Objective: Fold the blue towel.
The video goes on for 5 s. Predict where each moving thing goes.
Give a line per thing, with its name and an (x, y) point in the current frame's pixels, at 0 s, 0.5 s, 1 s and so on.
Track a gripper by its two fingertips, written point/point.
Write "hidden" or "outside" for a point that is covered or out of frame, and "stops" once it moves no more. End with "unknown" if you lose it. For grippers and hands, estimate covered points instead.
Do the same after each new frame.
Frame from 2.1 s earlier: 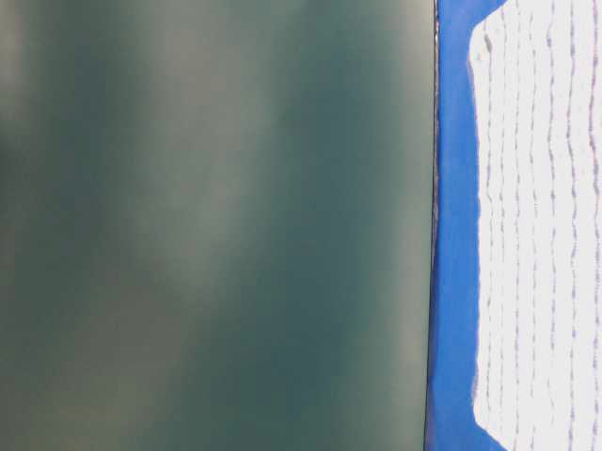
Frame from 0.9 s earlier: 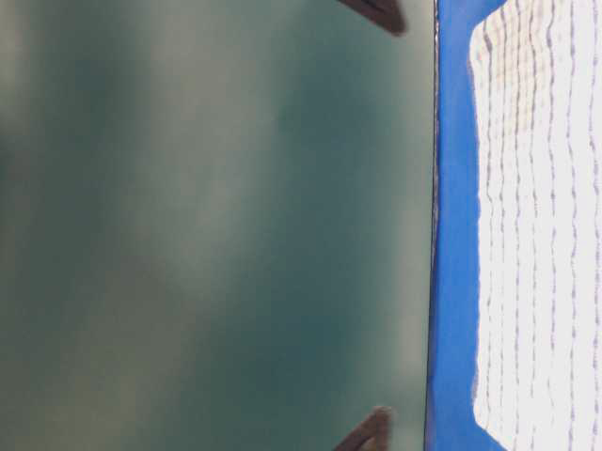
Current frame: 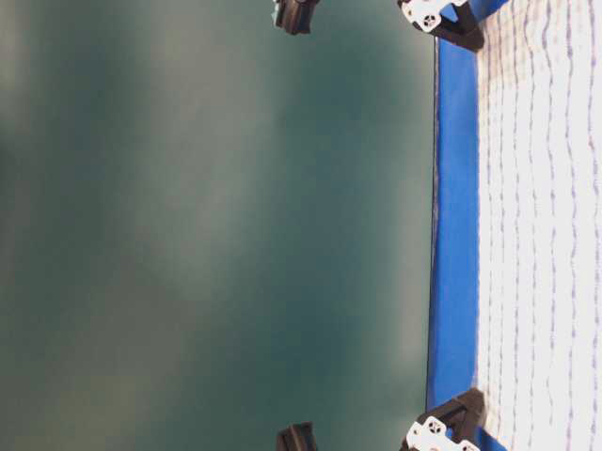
white towel with blue stripes: (540, 224) (540, 224) (519, 227) (518, 226) (524, 227) (553, 230) (571, 227) stops
left gripper: (481, 395)/(475, 390) (479, 401)/(475, 398) (417, 401)/(414, 398) (427, 412)/(423, 409) (421, 445)/(416, 443) outside outside outside outside (526, 447)/(506, 445) outside
right gripper: (482, 44)/(477, 50) (480, 45)/(475, 51) (428, 50)/(423, 53) (428, 36)/(423, 39) outside outside outside outside outside (555, 1)/(549, 5) (554, 2)/(548, 5)

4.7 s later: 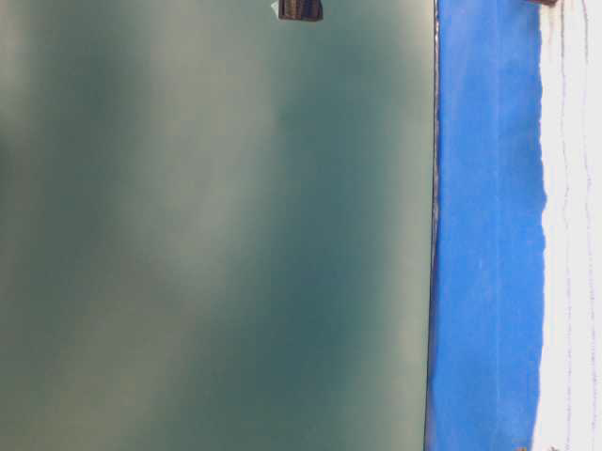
white towel with blue stripes: (571, 227) (572, 226) (565, 225) (521, 226) (465, 228) (470, 238) (465, 179) (452, 119) (436, 67) (462, 38) (514, 84)
left gripper: (555, 449)/(523, 449) outside outside (446, 445)/(441, 443) outside (346, 361)/(339, 351) (350, 202)/(341, 194) (349, 58)/(338, 50) outside outside (553, 39)/(541, 34)
right gripper: (555, 1)/(549, 5) (553, 2)/(548, 6) (531, 3)/(526, 7) (458, 3)/(452, 7) outside (339, 60)/(333, 65) (336, 124)/(331, 128) (326, 166)/(322, 170) (327, 122)/(323, 125) (351, 109)/(346, 112) (382, 166)/(378, 170)

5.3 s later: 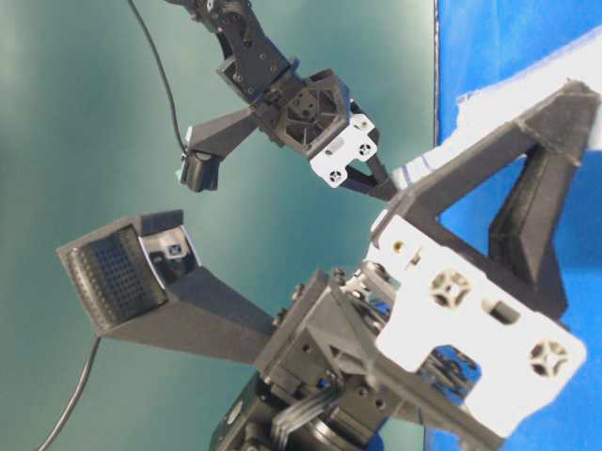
white towel with blue stripes: (522, 132) (525, 152) (534, 158) (534, 158) (534, 158) (534, 158) (534, 158) (535, 158) (534, 158) (525, 159) (516, 160)
left gripper: (593, 94)/(578, 85) (560, 102)/(552, 90) (368, 164)/(356, 157) (228, 296)/(221, 292) (223, 355)/(215, 353) (292, 318)/(284, 315) (379, 257)/(371, 253) (454, 207)/(447, 202) (470, 204)/(465, 200) (452, 207)/(448, 203) (435, 210)/(430, 206)
right gripper: (397, 195)/(392, 199) (385, 188)/(378, 194) (334, 163)/(323, 172) (288, 103)/(282, 108) (277, 50)/(269, 55) (330, 58)/(322, 63) (400, 81)/(392, 86) (460, 102)/(453, 108) (472, 113)/(466, 119) (454, 109)/(449, 114) (437, 105)/(431, 110)

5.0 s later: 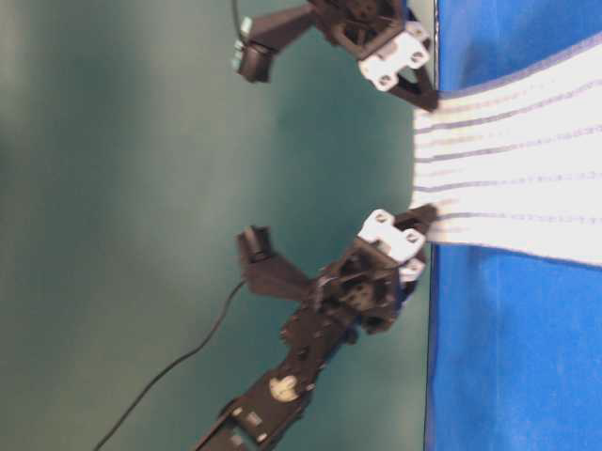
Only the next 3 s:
white towel with blue stripes: (515, 160) (507, 157) (507, 151) (542, 142) (571, 146) stops
left gripper: (435, 210)/(430, 206) (432, 210)/(426, 205) (448, 211)/(440, 204) (532, 215)/(524, 206) (600, 223)/(597, 212) (599, 231)/(587, 211) (473, 284)/(442, 270)
right gripper: (436, 105)/(431, 110) (426, 85)/(420, 90) (436, 59)/(429, 65) (524, 25)/(516, 33) (599, 27)/(590, 36) (600, 40)/(592, 49) (483, 9)/(469, 24)

